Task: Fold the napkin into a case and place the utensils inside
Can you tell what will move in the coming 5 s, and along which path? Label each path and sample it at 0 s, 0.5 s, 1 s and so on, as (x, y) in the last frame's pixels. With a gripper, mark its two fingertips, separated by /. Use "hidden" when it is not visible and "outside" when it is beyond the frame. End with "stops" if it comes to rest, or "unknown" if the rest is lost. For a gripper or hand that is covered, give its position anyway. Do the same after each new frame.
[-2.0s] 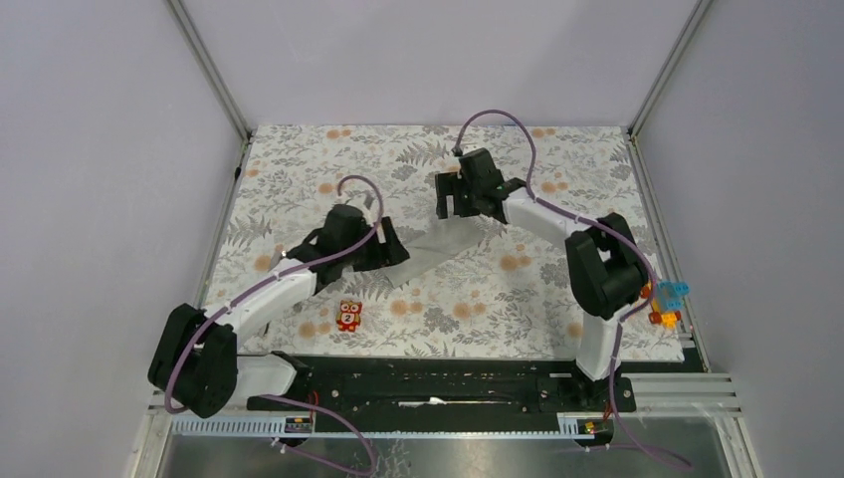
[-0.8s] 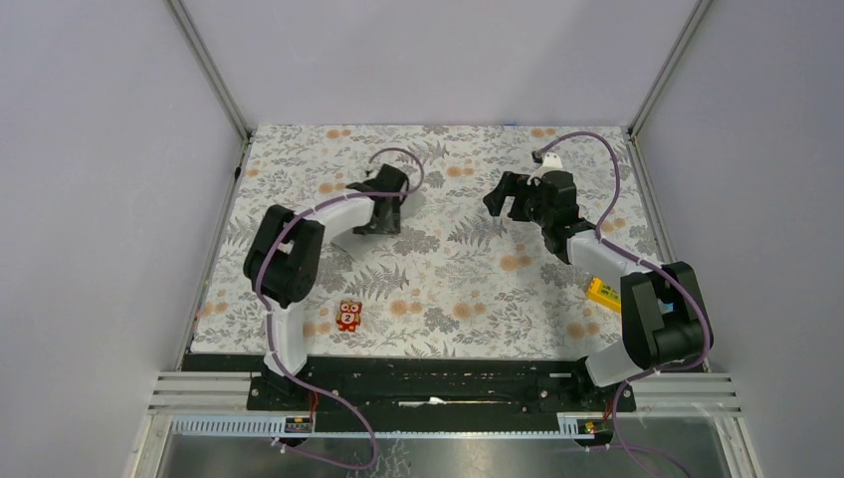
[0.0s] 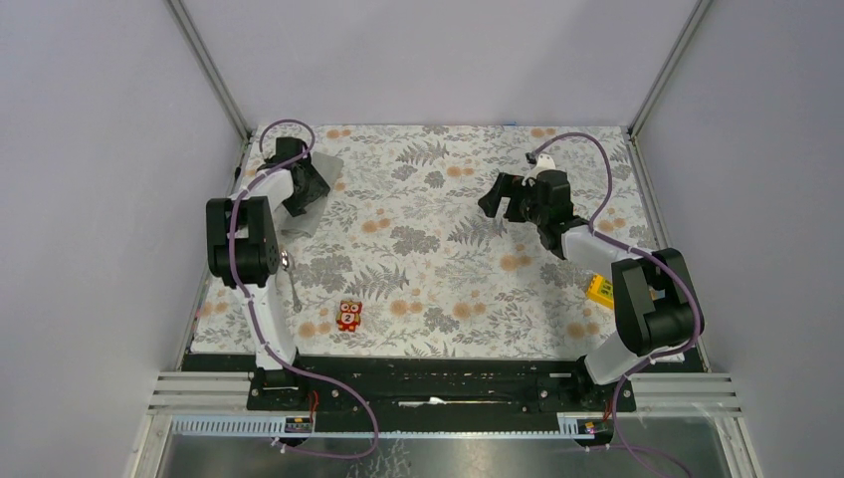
grey cloth napkin: (310, 194) (310, 194) (339, 196) (368, 199) stops
robot's left gripper: (305, 211)/(324, 196) (303, 214)/(327, 196) (326, 212)/(348, 192) (397, 204)/(418, 185) (345, 189)/(359, 170) (347, 202)/(359, 185) (344, 186)/(357, 168) (337, 195)/(354, 176) (291, 225)/(320, 207) (277, 283)/(307, 272) (282, 286)/(295, 281)
robot's right gripper: (480, 201)/(508, 203) (478, 201)/(506, 203) (478, 201)/(505, 203) (472, 202)/(498, 204) (403, 195)/(408, 196) (394, 220)/(395, 221) (397, 220)/(398, 220) (391, 209)/(399, 213) (394, 196)/(410, 194) (401, 214)/(418, 211) (401, 212)/(418, 209)

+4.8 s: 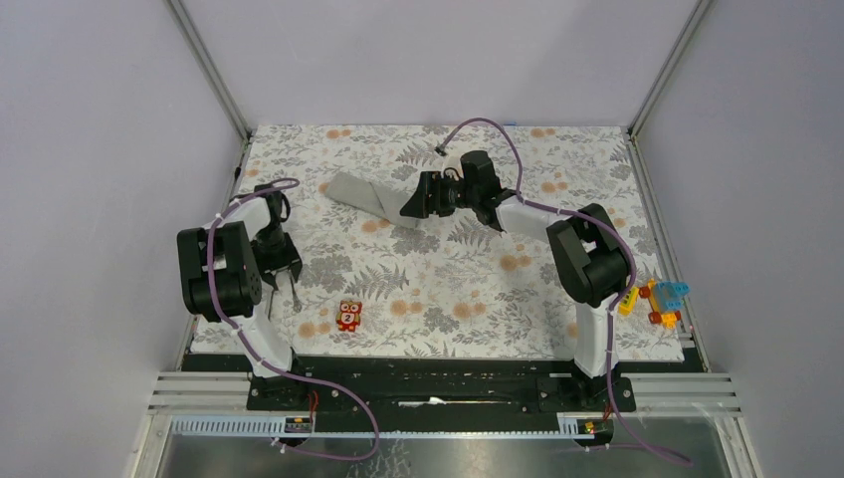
silver spoon: (290, 280) (291, 278) (296, 257) (321, 207) (355, 188) (358, 187) (366, 190) (376, 197) stops
robot's left gripper: (278, 288)/(295, 281) (290, 283)/(295, 281) (294, 263)/(294, 263) (321, 189)/(321, 189) (345, 184)/(345, 184) (349, 181)/(349, 181) (361, 184)/(361, 184) (374, 194)/(374, 194) (375, 194)/(376, 192) (369, 201)/(373, 194) (307, 224)/(328, 203)

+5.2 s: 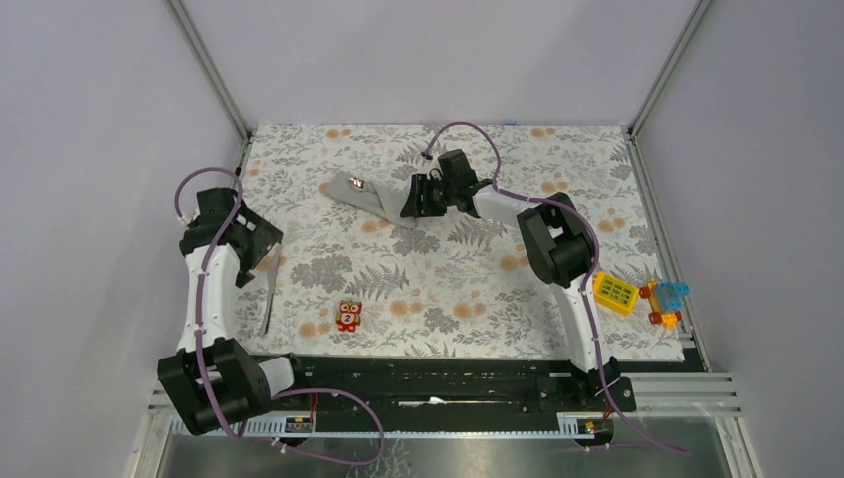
slim metal utensil: (270, 289) (270, 294) (272, 296) (277, 298) (282, 300) (285, 299) (292, 297) (293, 296) (296, 281) (299, 254) (326, 215)
robot's left gripper: (253, 275)/(277, 244) (252, 307)/(279, 281) (266, 303)/(285, 284) (287, 300)/(298, 286) (265, 300)/(289, 278) (282, 298)/(289, 292) (284, 296)/(291, 290) (286, 300)/(293, 293) (291, 295)/(291, 295) (288, 264)/(288, 263) (328, 205)/(328, 205)
robot's right gripper: (401, 215)/(413, 215) (399, 217)/(411, 217) (400, 217)/(411, 217) (404, 217)/(421, 216) (408, 221)/(426, 219) (418, 212)/(437, 211) (418, 211)/(437, 211) (417, 211)/(436, 211) (417, 211)/(435, 211) (409, 210)/(430, 210) (407, 215)/(425, 215)

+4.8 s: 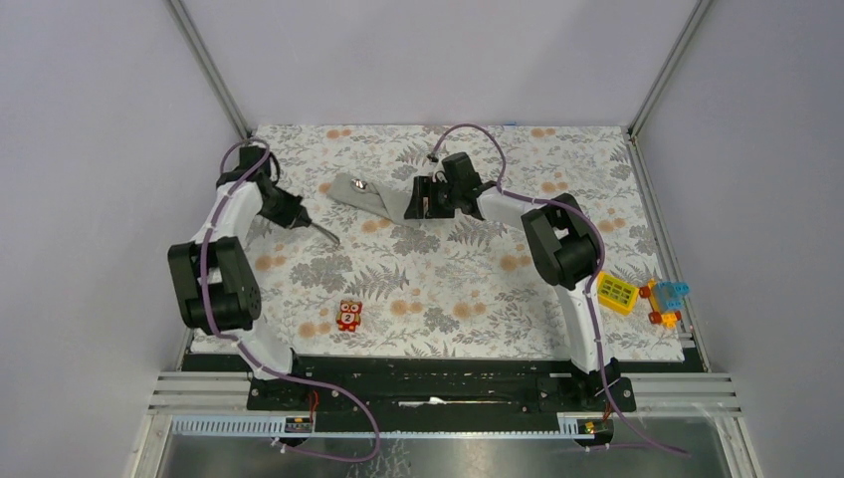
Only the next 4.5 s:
slim metal utensil: (314, 226) (351, 193) (355, 193) (366, 197) (377, 204) (384, 208) (384, 209) (384, 209) (380, 206) (378, 205)
robot's left gripper: (309, 222)/(309, 222) (342, 192)/(342, 191) (346, 187)/(346, 187) (360, 189)/(360, 189) (371, 198)/(372, 198) (381, 201)/(382, 200) (382, 201)/(382, 201) (381, 202)/(383, 199) (376, 209)/(379, 200) (354, 185)/(361, 173)

